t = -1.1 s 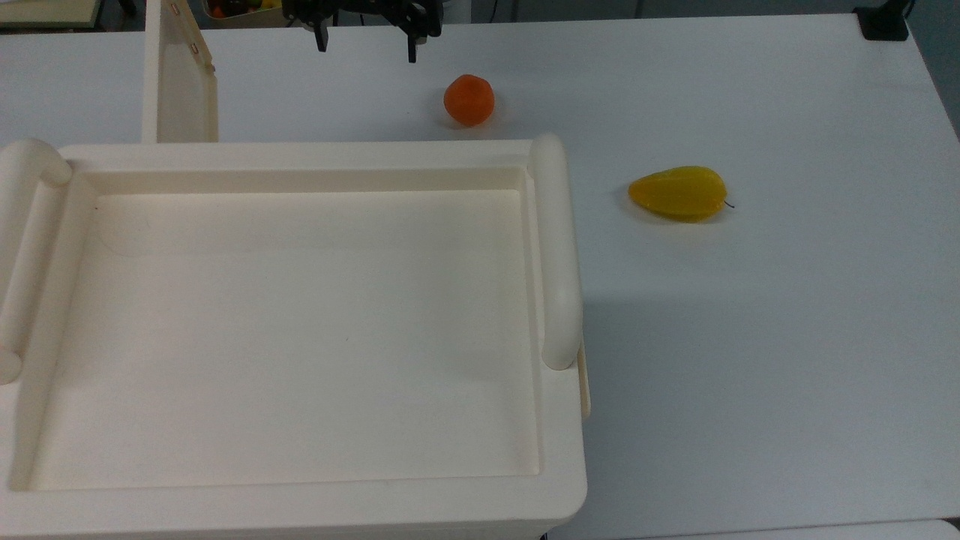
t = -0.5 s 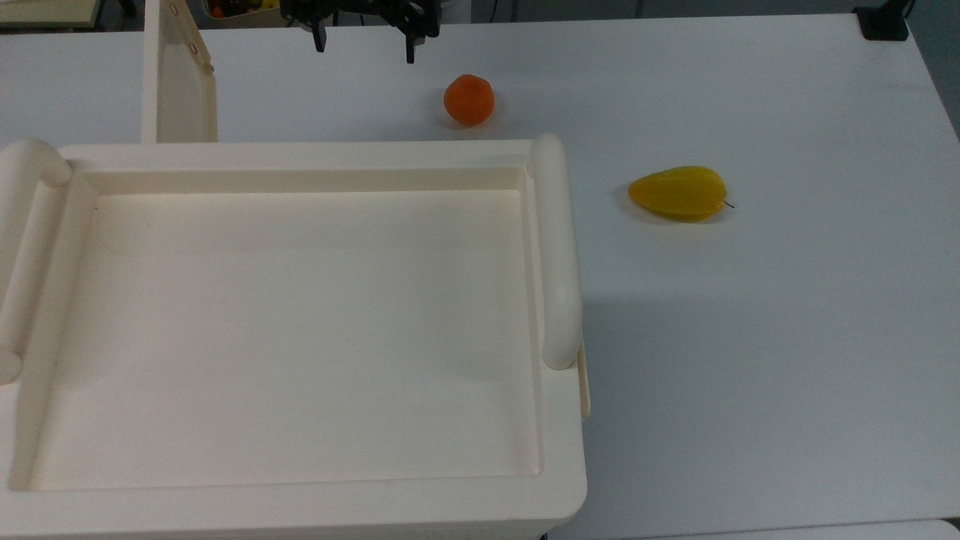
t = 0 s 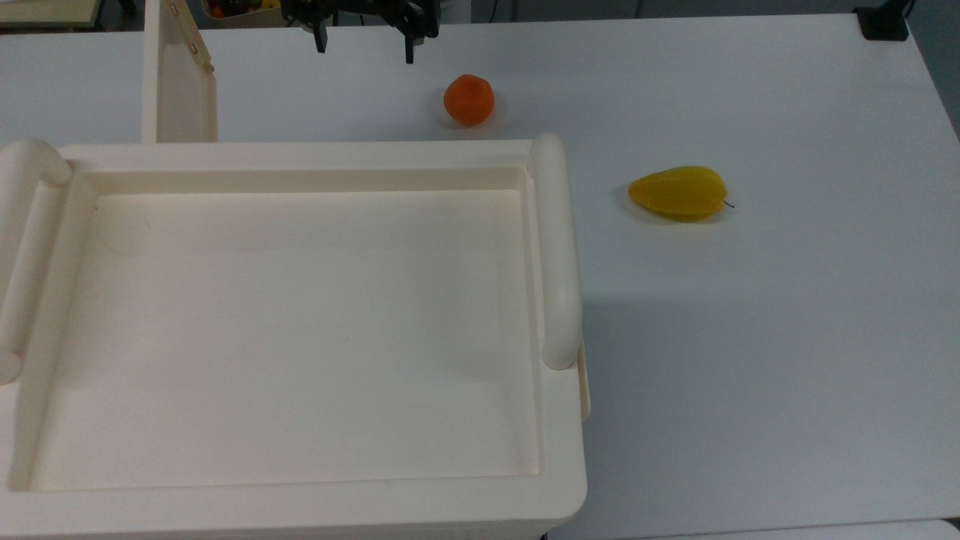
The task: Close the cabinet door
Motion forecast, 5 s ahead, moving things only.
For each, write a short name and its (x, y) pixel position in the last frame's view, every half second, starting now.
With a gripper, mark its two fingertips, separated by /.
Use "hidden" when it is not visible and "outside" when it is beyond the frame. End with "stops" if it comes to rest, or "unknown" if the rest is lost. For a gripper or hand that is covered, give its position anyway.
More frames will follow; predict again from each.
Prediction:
cream cabinet door: (180, 99) (180, 99) (180, 99) (180, 99) (180, 99) (183, 99) (189, 99) (265, 115) (328, 177) hidden hidden
gripper: (328, 50)/(408, 59) (356, 62)/(382, 64) (362, 61)/(363, 61) (307, 8)/(308, 8) outside outside (135, 21)/(136, 21) (256, 47)/(257, 47) (361, 143)/(362, 143) (368, 187)/(369, 187) (358, 194)/(359, 195)

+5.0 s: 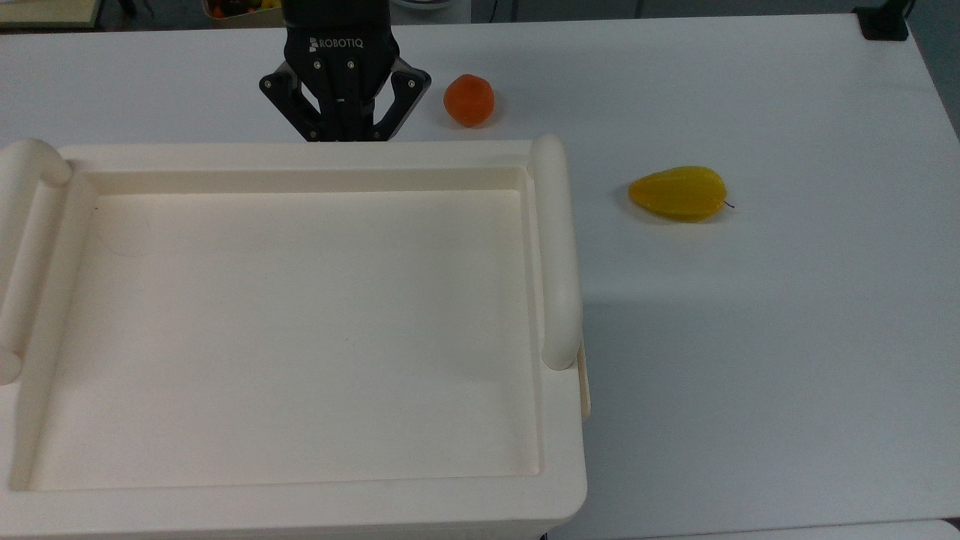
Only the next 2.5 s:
gripper: (358, 194)/(359, 194) (361, 200)/(362, 200) (384, 127)/(385, 127) (393, 61)/(393, 61) (361, 59)/(387, 60) (332, 38)/(414, 43)

